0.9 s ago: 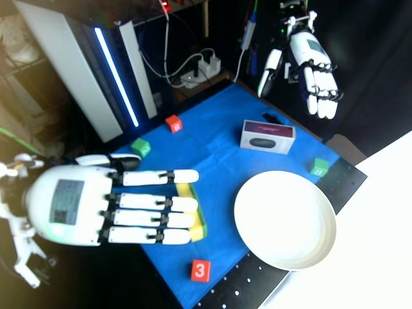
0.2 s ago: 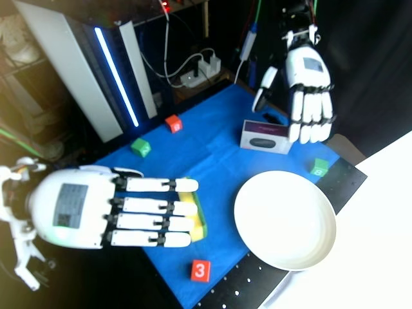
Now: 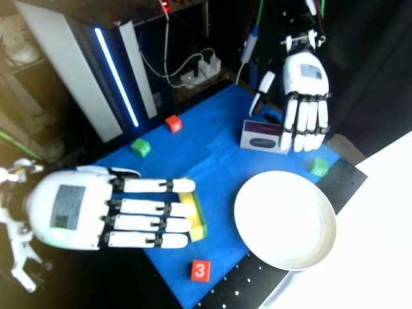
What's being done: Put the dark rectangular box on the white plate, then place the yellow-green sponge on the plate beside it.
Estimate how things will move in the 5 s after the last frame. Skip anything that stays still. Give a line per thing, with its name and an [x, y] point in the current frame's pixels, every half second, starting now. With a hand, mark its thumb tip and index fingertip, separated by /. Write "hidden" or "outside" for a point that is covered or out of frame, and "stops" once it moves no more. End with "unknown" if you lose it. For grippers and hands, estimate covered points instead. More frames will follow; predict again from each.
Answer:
purple and white rectangular box: [268, 137] [268, 137] [272, 133] [284, 152] [296, 171] [304, 190] [306, 207] [287, 222] [283, 225] stops
left robot hand: [140, 175]/[195, 185] [141, 171]/[196, 183] [143, 171]/[198, 185] [150, 171]/[205, 185] [157, 170]/[212, 185] [164, 170]/[219, 185] [169, 166]/[224, 180] [169, 167]/[224, 179] [164, 178]/[219, 186] [167, 190]/[221, 192] [174, 199]/[220, 198]
right robot hand: [251, 115]/[284, 149] [247, 118]/[267, 156] [259, 120]/[268, 142] [270, 139]/[286, 162] [282, 159]/[305, 181] [290, 178]/[317, 200] [296, 187]/[330, 210] [286, 171]/[337, 209] [270, 134]/[320, 163] [258, 105]/[303, 122] [253, 100]/[295, 113]

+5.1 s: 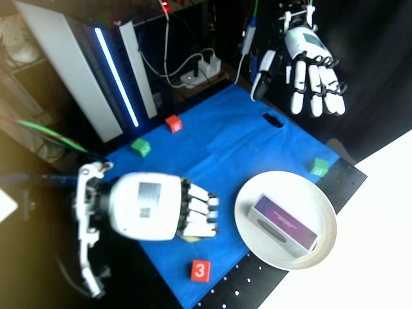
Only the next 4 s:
yellow-green sponge: [189, 210] [214, 194] [244, 177] [289, 158] [306, 157] [309, 183] [311, 204] stops
left robot hand: [174, 201]/[216, 201] [199, 188]/[237, 187] [229, 172]/[264, 170] [273, 151]/[308, 145] [292, 151]/[328, 147] [295, 170]/[337, 171] [295, 168]/[352, 172] [262, 155]/[325, 158] [205, 134]/[274, 136]
right robot hand: [252, 100]/[295, 113] [252, 99]/[295, 113] [253, 98]/[296, 112] [259, 97]/[303, 108] [259, 98]/[304, 108] [258, 97]/[304, 109] [258, 97]/[303, 108] [256, 93]/[303, 102] [252, 86]/[301, 91]

